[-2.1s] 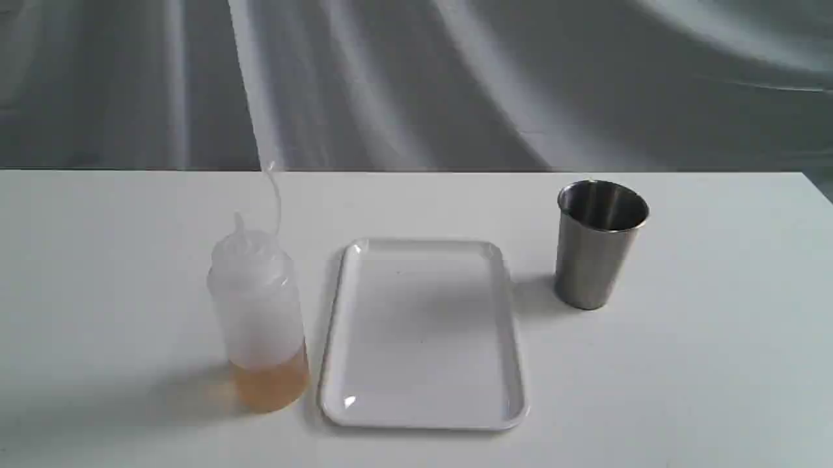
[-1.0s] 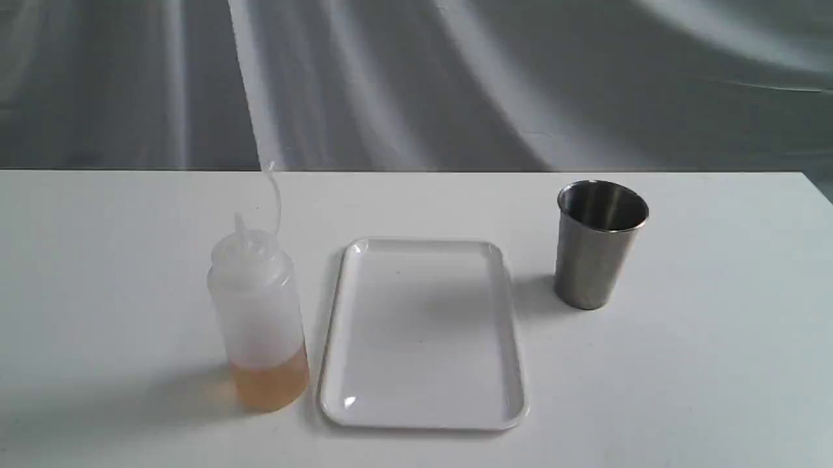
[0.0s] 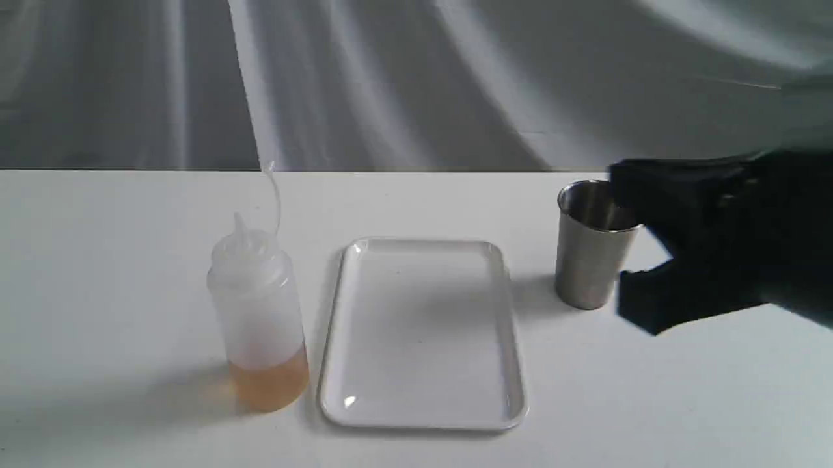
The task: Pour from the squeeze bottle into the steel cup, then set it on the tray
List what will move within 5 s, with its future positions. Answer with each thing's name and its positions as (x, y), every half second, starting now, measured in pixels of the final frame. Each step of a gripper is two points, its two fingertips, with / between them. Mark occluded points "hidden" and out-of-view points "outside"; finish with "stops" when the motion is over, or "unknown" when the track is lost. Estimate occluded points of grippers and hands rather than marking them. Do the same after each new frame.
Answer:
robot's right gripper: (592, 177)/(593, 177) (382, 285)/(382, 285) (350, 353)/(350, 353) (301, 353)/(304, 351) (258, 398)/(347, 326) (256, 406)/(347, 330) (243, 393)/(331, 322) (213, 360)/(301, 298) (216, 357)/(304, 300) (219, 353)/(303, 299) (230, 346)/(293, 305)

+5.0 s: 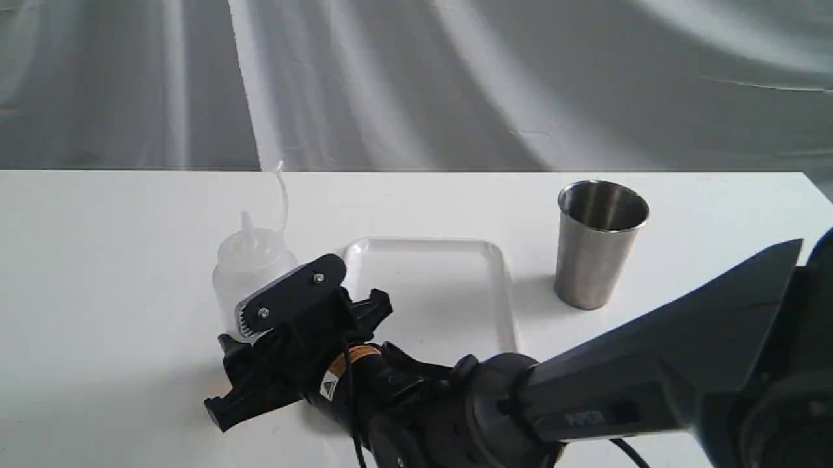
translucent squeeze bottle with amber liquid: (260, 319) (247, 293) (352, 226) (599, 191) (810, 175) (802, 141) (781, 136) (759, 146) (750, 150) (744, 153) (743, 154)
robot's right gripper: (230, 346)/(293, 305) (199, 329)/(264, 275) (311, 260)/(377, 209) (634, 210)/(718, 170) (788, 207)/outside (787, 162)/outside (792, 180)/outside (759, 181)/(803, 114) (755, 188)/(793, 122) (745, 189)/(774, 120) (756, 190)/(769, 118)

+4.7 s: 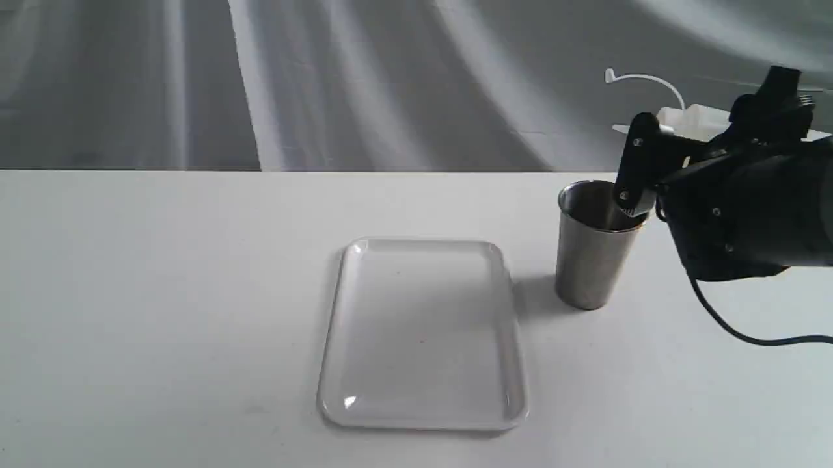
robot's right gripper: (749, 189)/(774, 119) (765, 188)/(775, 115) (757, 190)/(766, 118) (754, 192)/(755, 120) (770, 189)/(748, 121) (782, 186)/(752, 120) (787, 185)/(754, 119) (791, 184)/(755, 119) (795, 183)/(757, 119) (777, 187)/(762, 117) (764, 188)/(771, 116)

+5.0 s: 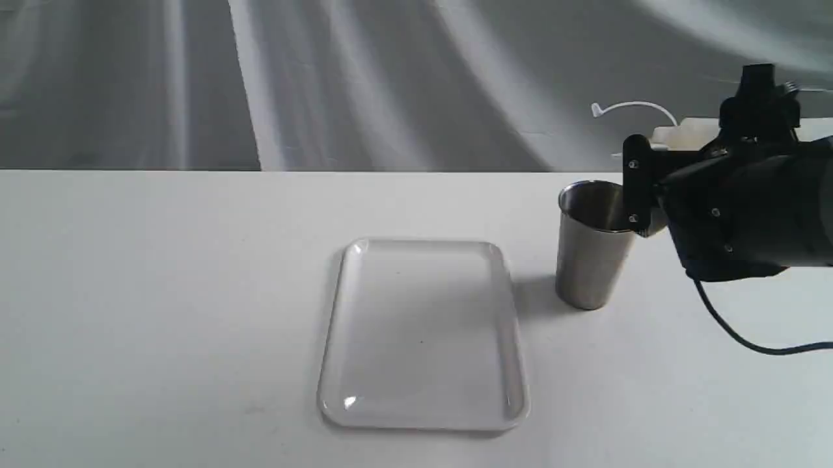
translucent squeeze bottle with amber liquid: (745, 156) (742, 156) (738, 163) (751, 146) (731, 112) (624, 117) (516, 121) (439, 156) (412, 224) (411, 240) (412, 254)
robot's right gripper: (764, 188)/(771, 116) (757, 187)/(777, 117) (718, 208)/(757, 146) (712, 180)/(782, 137) (750, 93)/outside (543, 95)/(620, 56) (474, 124)/(547, 95) (390, 179)/(451, 145) (380, 243)/(437, 220) (380, 263)/(436, 239) (382, 281)/(436, 253)

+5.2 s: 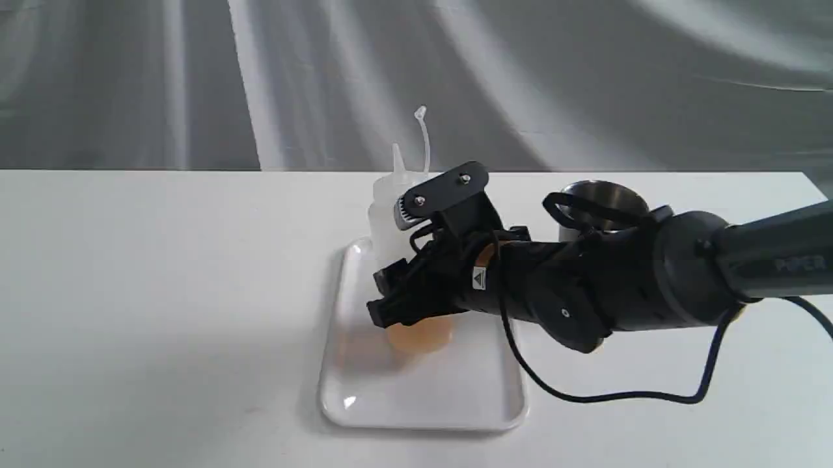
translucent squeeze bottle with amber liquid: (413, 259) (414, 264) (415, 278) stops
robot's right gripper: (383, 283)/(436, 255) (385, 287)/(438, 259) (378, 302)/(449, 260) (397, 290)/(474, 243) (483, 302)/(574, 243) (695, 341)/(705, 334) (752, 332)/(752, 332) outside outside outside outside

